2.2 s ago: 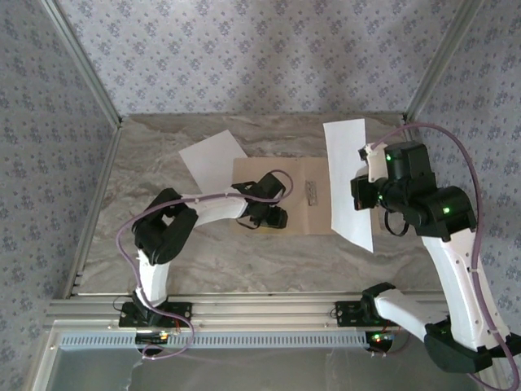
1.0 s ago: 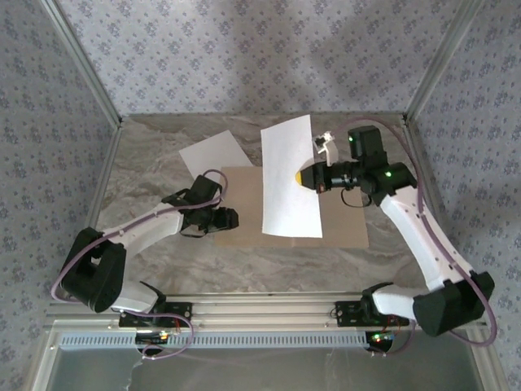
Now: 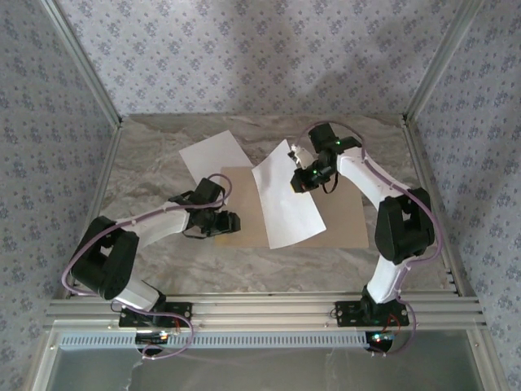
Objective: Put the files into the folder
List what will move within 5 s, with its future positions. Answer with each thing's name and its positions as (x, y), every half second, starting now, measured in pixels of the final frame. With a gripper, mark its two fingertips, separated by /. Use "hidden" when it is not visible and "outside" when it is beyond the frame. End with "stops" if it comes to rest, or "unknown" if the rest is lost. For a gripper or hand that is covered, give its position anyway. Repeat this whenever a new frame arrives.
white paper sheet: (287, 198) (290, 188) (288, 187) (288, 186) (287, 187) (286, 188) (284, 191) (281, 193) (278, 191) (275, 191) (272, 192)

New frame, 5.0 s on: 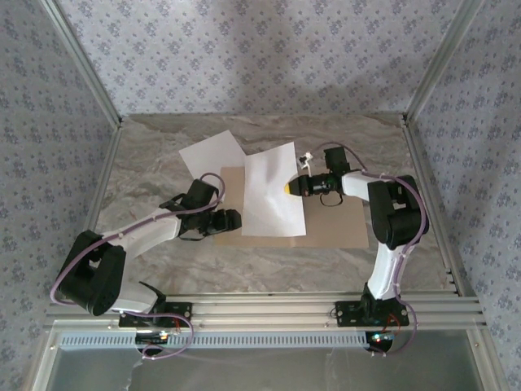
white paper sheet: (272, 192) (272, 193) (274, 194) (271, 194) (268, 194) (264, 195) (260, 196) (256, 198) (254, 199) stops
robot's right gripper: (285, 189)/(285, 189) (284, 191)/(284, 191) (286, 191)/(286, 191) (288, 191)/(288, 191) (282, 191)/(282, 191) (277, 192)/(277, 192) (274, 193)/(274, 193) (269, 196)/(270, 196) (266, 197)/(266, 197) stops

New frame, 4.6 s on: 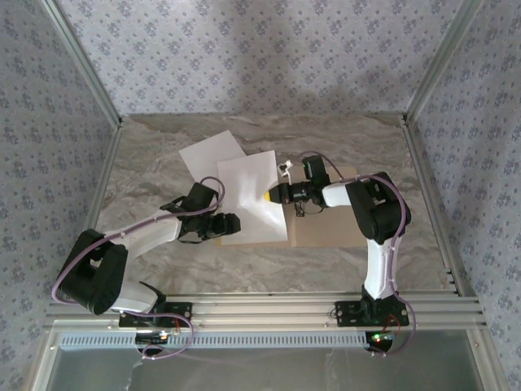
robot's left gripper: (221, 233)/(238, 228) (221, 232)/(237, 228) (221, 232)/(237, 228) (221, 232)/(238, 228) (221, 232)/(237, 228) (220, 233)/(236, 228) (218, 231)/(234, 226) (209, 228)/(226, 222) stops
robot's right gripper: (265, 197)/(265, 197) (265, 198)/(267, 198) (265, 190)/(270, 191) (266, 185)/(271, 187) (269, 186)/(271, 187) (271, 185)/(272, 185) (274, 183)/(274, 183) (269, 183)/(269, 183) (268, 184)/(268, 184) (266, 186)/(266, 186) (265, 189)/(265, 189)

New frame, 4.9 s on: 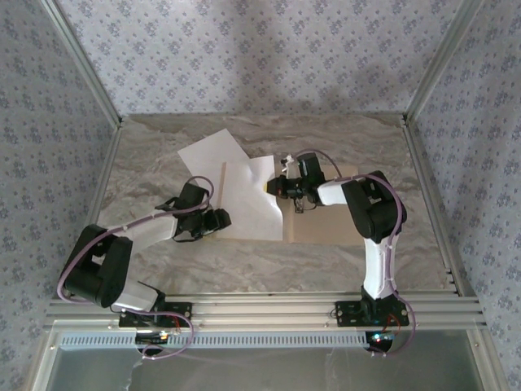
robot's left gripper: (212, 230)/(228, 223) (212, 230)/(228, 223) (212, 230)/(228, 223) (213, 231)/(228, 223) (212, 230)/(228, 223) (217, 203)/(237, 201) (247, 189)/(267, 194) (251, 197)/(270, 204) (253, 198)/(270, 207) (251, 199)/(269, 207) (249, 199)/(268, 203)
robot's right gripper: (264, 189)/(264, 189) (269, 185)/(269, 185) (271, 183)/(271, 183) (264, 187)/(265, 187) (264, 190)/(270, 192) (282, 175)/(297, 176) (307, 205)/(322, 210) (311, 210)/(326, 216) stops

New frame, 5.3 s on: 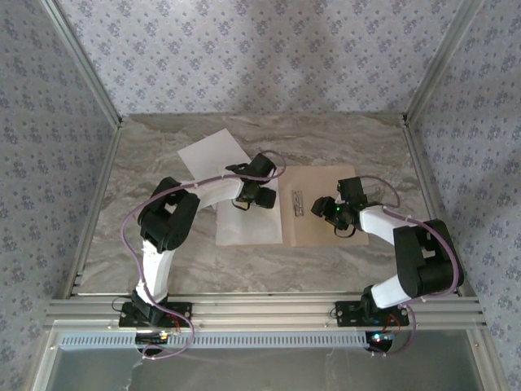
white paper sheet: (250, 205) (249, 205) (248, 205) (246, 206) (244, 207) (243, 208) (243, 207) (240, 206) stops
brown folder with metal clip: (289, 206) (289, 206) (288, 206) (286, 207) (285, 208) (284, 209) (283, 209) (280, 209) stops
robot's left gripper: (249, 198)/(268, 202) (243, 192)/(265, 197) (232, 182)/(256, 185) (233, 193)/(256, 193) (230, 194)/(253, 194) (225, 195)/(249, 194) (225, 192)/(248, 192) (236, 184)/(259, 185) (251, 196)/(269, 198) (264, 208)/(279, 209) (277, 211)/(286, 212)
robot's right gripper: (315, 210)/(327, 218) (314, 211)/(326, 218) (312, 212)/(325, 219) (312, 212)/(323, 220) (312, 212)/(323, 221) (311, 212)/(322, 221) (310, 213)/(321, 221) (301, 214)/(313, 222) (305, 208)/(317, 216) (310, 208)/(321, 215) (310, 213)/(319, 218)

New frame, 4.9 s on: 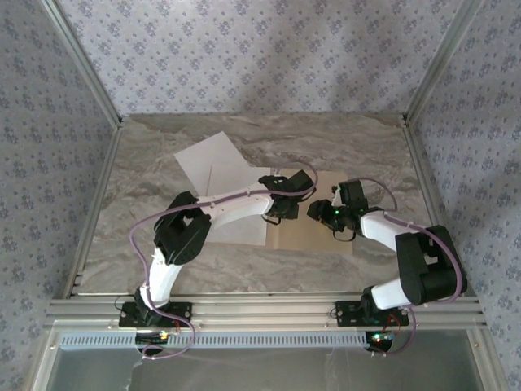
robot's left gripper: (275, 209)/(287, 210) (279, 213)/(285, 214) (281, 216)/(285, 216) (281, 216)/(286, 217) (283, 216)/(286, 217) (283, 217)/(285, 217) (283, 218)/(284, 218) (285, 218)/(285, 218) (284, 215)/(285, 215) (279, 209)/(285, 210) (270, 204)/(281, 205)

